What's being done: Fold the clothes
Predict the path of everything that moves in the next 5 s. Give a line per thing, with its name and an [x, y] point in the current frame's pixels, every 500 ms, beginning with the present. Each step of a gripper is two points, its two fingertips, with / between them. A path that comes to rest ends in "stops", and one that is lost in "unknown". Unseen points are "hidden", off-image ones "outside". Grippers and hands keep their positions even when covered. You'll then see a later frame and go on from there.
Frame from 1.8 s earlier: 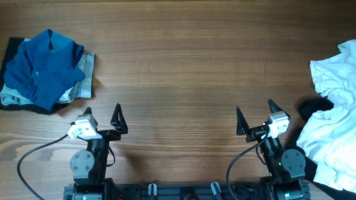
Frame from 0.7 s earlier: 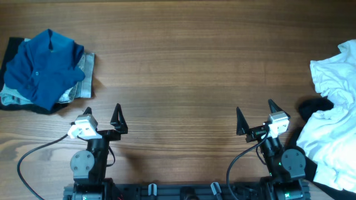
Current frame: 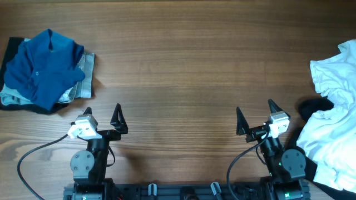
white t-shirt: [334, 118] [334, 118] [334, 118] [334, 118] [334, 118] [334, 118] [332, 107] [296, 98] [253, 102] [240, 103] [240, 103]
black garment: [327, 149] [327, 149] [327, 149] [327, 149] [327, 149] [327, 149] [323, 141] [321, 129] stops
robot's left gripper: [90, 108]/[117, 105] [84, 99]/[115, 100] [83, 74]/[115, 69] [94, 74]/[123, 70] [97, 75]/[126, 71] [97, 77]/[126, 73] [97, 77]/[126, 74] [98, 78]/[126, 74] [96, 77]/[125, 73] [133, 74]/[159, 74] [141, 87]/[158, 86]
robot's right gripper: [241, 105]/[270, 101] [247, 98]/[276, 92] [235, 50]/[264, 50] [304, 40]/[322, 60] [308, 60]/[323, 75] [315, 78]/[317, 79] outside outside [204, 27]/[229, 23] [240, 28]/[266, 31] [239, 35]/[265, 38]

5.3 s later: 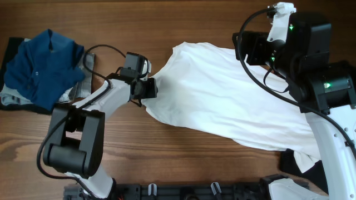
white t-shirt: [240, 103] [219, 105] [198, 106] [181, 107] [181, 107] [181, 107] [181, 107] [179, 105] [173, 100] [168, 94] [168, 94]
black garment: [322, 127] [322, 127] [322, 127] [322, 127] [326, 132] [330, 136] stops
robot's left gripper: [146, 90]/[156, 89] [128, 99]/[128, 99] [79, 102]/[81, 101] [77, 106]/[93, 96] [103, 88]/[122, 81] [118, 69]/[137, 67] [135, 57]/[154, 59] [139, 59]/[147, 60] [95, 44]/[95, 44] [97, 44]/[109, 39] [83, 54]/[100, 48]
robot's right gripper: [239, 36]/[266, 39] [248, 39]/[274, 44] [263, 50]/[283, 60] [277, 78]/[292, 92] [295, 88]/[295, 88] outside [319, 36]/[331, 52] [286, 44]/[305, 56] [273, 66]/[291, 78] [245, 65]/[256, 70] [244, 66]/[253, 70]

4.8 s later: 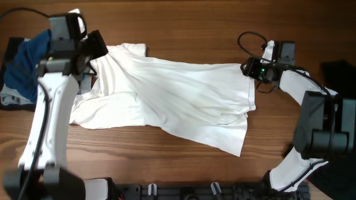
white t-shirt: [168, 94] [168, 94] [170, 93] [169, 93] [169, 93] [169, 93] [171, 91] [171, 91] [171, 91] [171, 91] [191, 74]
robot's left gripper: [86, 46]/[101, 41] [84, 59]/[101, 54] [85, 62]/[102, 56] [84, 62]/[103, 56] [83, 63]/[104, 56] [83, 63]/[104, 56] [83, 63]/[104, 56] [83, 63]/[106, 56] [89, 68]/[112, 60] stops
robot's right gripper: [243, 66]/[253, 71] [245, 64]/[248, 66] [264, 47]/[264, 47] [299, 27]/[308, 35] [245, 48]/[256, 53] [240, 56]/[247, 60] [259, 37]/[259, 37] [311, 8]/[319, 17] [240, 45]/[254, 52] [244, 55]/[251, 58] [260, 30]/[260, 30]

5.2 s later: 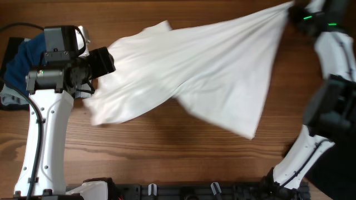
white t-shirt: [198, 68] [226, 61] [225, 61] [224, 60] [225, 59] [225, 59] [223, 61] [220, 62] stops
robot's left gripper: [90, 67]/[113, 59] [93, 72]/[116, 65] [131, 93]/[144, 92] [126, 88]/[126, 88] [121, 48]/[131, 47] [122, 66]/[136, 64] [131, 73]/[131, 73] [123, 58]/[123, 58] [124, 54]/[137, 52] [124, 67]/[137, 65] [134, 69]/[134, 69]
robot's right gripper: [297, 7]/[297, 8] [301, 15]/[311, 33] [263, 25]/[278, 37] [259, 39]/[276, 50] [259, 37]/[278, 48] [251, 55]/[269, 66] stops

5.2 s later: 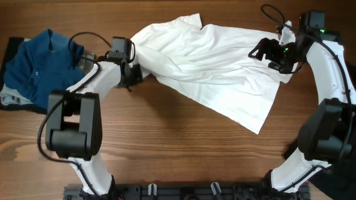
white t-shirt: [218, 63] [206, 66] [203, 68] [201, 68] [201, 67] [197, 57] [183, 80] [187, 72] [209, 24] [205, 30] [187, 48]
robot's left gripper: [133, 78]/[133, 78] [103, 78]/[103, 78] [96, 85]/[96, 85] [96, 84]/[96, 84] [96, 83]/[96, 83] [83, 61]/[83, 61] outside [27, 10]/[27, 10] outside [73, 32]/[73, 32] [42, 19]/[42, 19]
robot's right gripper: [251, 56]/[269, 66] [256, 68]/[274, 77] [245, 104]/[258, 112] [233, 119]/[240, 123] [227, 114]/[228, 114] [289, 54]/[289, 54] [344, 53]/[345, 53] [342, 12]/[342, 12] outside [304, 20]/[304, 21] [311, 19]/[311, 19]

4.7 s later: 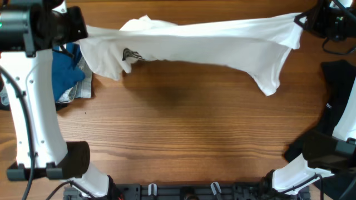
white t-shirt: [197, 46] [181, 49] [150, 92] [202, 41] [218, 10] [198, 40] [187, 65] [185, 74] stops
robot's left gripper: [73, 28]/[73, 28] outside outside outside [71, 3]/[71, 3] [95, 51]/[95, 51] [100, 101]/[101, 101] [95, 110]/[108, 107] [97, 95]/[105, 93] [75, 100]/[88, 94] [85, 106]/[97, 98]
robot's right gripper: [299, 23]/[299, 23] [328, 36]/[328, 36] [327, 39]/[327, 39] outside [313, 12]/[313, 12] [277, 52]/[278, 52] [265, 88]/[269, 89] [258, 89]/[271, 95] [248, 111]/[258, 117] [256, 105]/[269, 115] [249, 119]/[257, 126]

